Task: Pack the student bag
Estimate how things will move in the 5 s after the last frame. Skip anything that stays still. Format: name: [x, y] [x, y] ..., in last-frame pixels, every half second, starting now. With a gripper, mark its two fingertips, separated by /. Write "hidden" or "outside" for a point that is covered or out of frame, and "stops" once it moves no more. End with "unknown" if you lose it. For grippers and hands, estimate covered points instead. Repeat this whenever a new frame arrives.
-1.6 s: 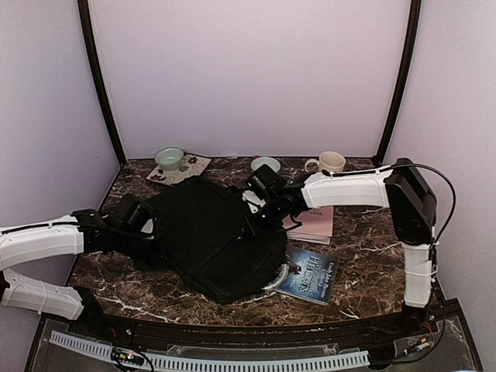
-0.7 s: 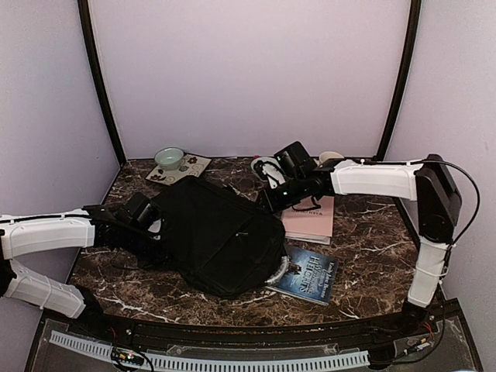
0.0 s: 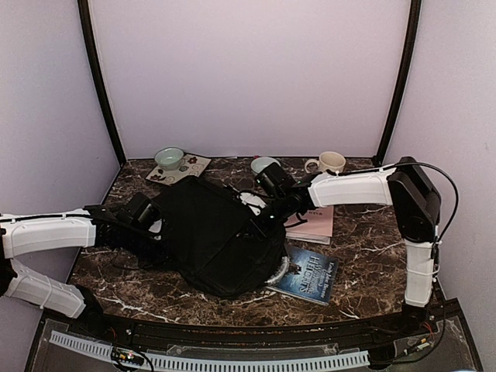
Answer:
black backpack: [216, 236] [217, 235] [217, 234] [216, 232] [213, 232] [191, 233] [171, 242] [170, 245] [165, 245] stops
robot's left gripper: [180, 266]/[180, 266] [180, 266]/[180, 266] [180, 261]/[181, 261] [180, 260]/[181, 260] [179, 258]/[179, 257] [148, 259]/[149, 259] [120, 268]/[131, 263] [122, 256]/[144, 247] [200, 232]/[220, 231] [244, 257]/[262, 256] [255, 263]/[271, 259]
robot's right gripper: [242, 239]/[249, 231] [243, 238]/[244, 238] [249, 233]/[249, 232] [253, 227]/[253, 227] [253, 224]/[254, 224] [229, 225]/[229, 225] [206, 233]/[213, 229] [237, 221]/[257, 212] [313, 232]/[341, 237] [327, 269]/[350, 282] [317, 274]/[326, 284]

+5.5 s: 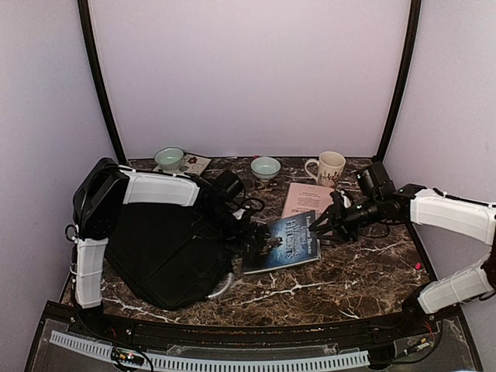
blue Wuthering Heights book: [281, 243] [262, 235] [231, 259] [228, 259] [231, 260] [232, 255] [235, 240] [251, 186] [268, 165] [269, 151] [267, 148]
robot's left gripper: [248, 255]/[264, 250] [223, 235]/[242, 230] [191, 262]/[212, 260] [173, 260]/[198, 255] [189, 270]/[206, 263] [203, 253]/[208, 250] [212, 229]/[216, 226] [221, 179]/[224, 175] [234, 156]/[236, 151] [230, 143]/[230, 137] [230, 146]/[231, 140]
robot's right gripper: [309, 229]/[315, 236] [289, 232]/[297, 238] [259, 254]/[269, 259] [254, 247]/[265, 252] [253, 249]/[262, 253] [253, 249]/[262, 253] [255, 232]/[272, 239] [289, 173]/[306, 191] [298, 167]/[298, 182] [307, 156]/[305, 161] [310, 144]/[303, 159]

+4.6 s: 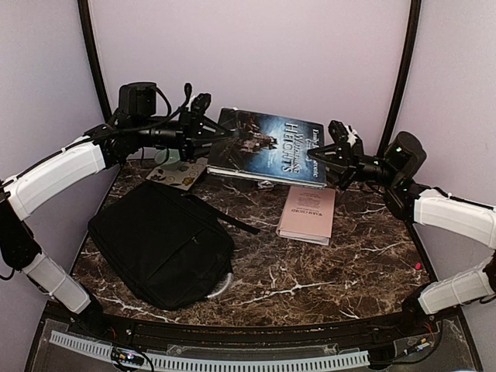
black backpack: [160, 243] [160, 243] [160, 243] [160, 243] [160, 243] [160, 243] [159, 243] [162, 236] [171, 231] [164, 244] [156, 252]
blue Wuthering Heights book: [268, 147] [267, 148] [266, 149] [287, 179] [307, 206] [310, 211] [310, 211] [310, 211] [308, 210] [306, 208] [301, 214]
robot's left gripper: [230, 142]/[231, 137] [230, 147]/[230, 141] [229, 148]/[229, 142] [204, 193]/[224, 186] [197, 247]/[216, 257] [205, 255]/[223, 266] [209, 260]/[217, 266] [216, 250]/[216, 250] [228, 214]/[228, 214] [200, 266]/[200, 266] [190, 281]/[196, 285]
robot's right gripper: [308, 154]/[305, 160] [309, 144]/[302, 160] [301, 151]/[299, 155] [307, 168]/[308, 173] [326, 201]/[330, 206] [327, 203]/[331, 208] [328, 203]/[331, 207] [328, 203]/[331, 207] [325, 201]/[329, 205] [325, 206]/[328, 210] [322, 207]/[330, 214]

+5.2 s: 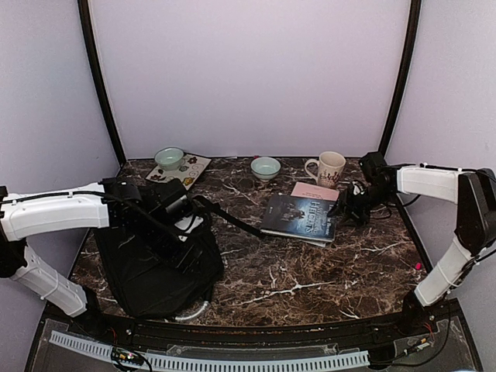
black backpack: [156, 253] [156, 253] [156, 253] [156, 253] [156, 253] [155, 254] [162, 258] [166, 257] stops
robot's left gripper: [184, 266]/[202, 275] [180, 226]/[208, 229] [185, 232]/[209, 237] [186, 224]/[214, 225] [190, 238]/[204, 237] [197, 236]/[197, 236] [206, 240]/[206, 240] [211, 244]/[211, 244] stops
robot's right gripper: [328, 215]/[339, 223] [339, 210]/[357, 219] [336, 213]/[354, 222] [327, 215]/[346, 223] [324, 218]/[343, 226] [302, 220]/[318, 221] [254, 247]/[261, 230] [232, 261]/[235, 243] [221, 262]/[222, 249] [219, 264]/[219, 260] [218, 265]/[218, 257]

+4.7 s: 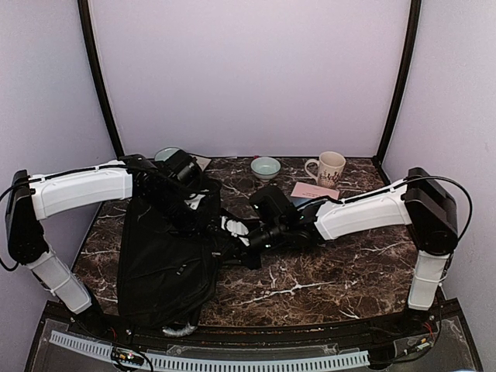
black backpack: [168, 257] [168, 257] [170, 255] [173, 250] [173, 246] [169, 248] [165, 247] [159, 243] [154, 239] [148, 243] [135, 243]
robot's left gripper: [210, 244]/[210, 244] [210, 244]/[210, 244] [210, 240]/[210, 240] [214, 228]/[214, 228] [211, 221]/[212, 221] [201, 214]/[201, 214] [195, 209]/[195, 208] [191, 211]/[191, 211] [185, 210]/[185, 210] [179, 209]/[179, 209] [138, 198]/[138, 198]
robot's right gripper: [218, 263]/[218, 261] [218, 264]/[218, 258] [220, 258]/[220, 257] [229, 256]/[229, 255] [236, 249]/[237, 248] [236, 243]/[236, 242] [234, 233]/[235, 231] [231, 237]/[232, 236] [221, 239]/[222, 238] [224, 240]/[226, 239] [255, 262]/[255, 262]

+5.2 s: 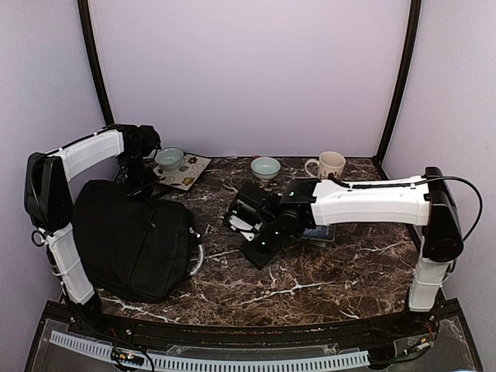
black backpack: [129, 241] [132, 250] [134, 255] [134, 255] [134, 255] [134, 255] [134, 255] [134, 255] [144, 255] [157, 255] [154, 255]
robot's left gripper: [146, 202]/[147, 202] [161, 219]/[161, 219] [155, 221]/[176, 208] [158, 234]/[180, 228] [130, 260]/[153, 254] [125, 263]/[147, 256] [127, 264]/[149, 258] [130, 264]/[151, 258] [138, 255]/[158, 251] [155, 255]/[174, 256] [173, 256]/[191, 265]
robot's right gripper: [253, 258]/[253, 257] [257, 248]/[266, 240] [252, 255]/[263, 247] [235, 265]/[244, 255] [205, 277]/[212, 268] [199, 273]/[205, 267] [203, 273]/[208, 266] [204, 271]/[204, 271] [220, 261]/[221, 261] [232, 257]/[232, 257] [227, 248]/[227, 247]

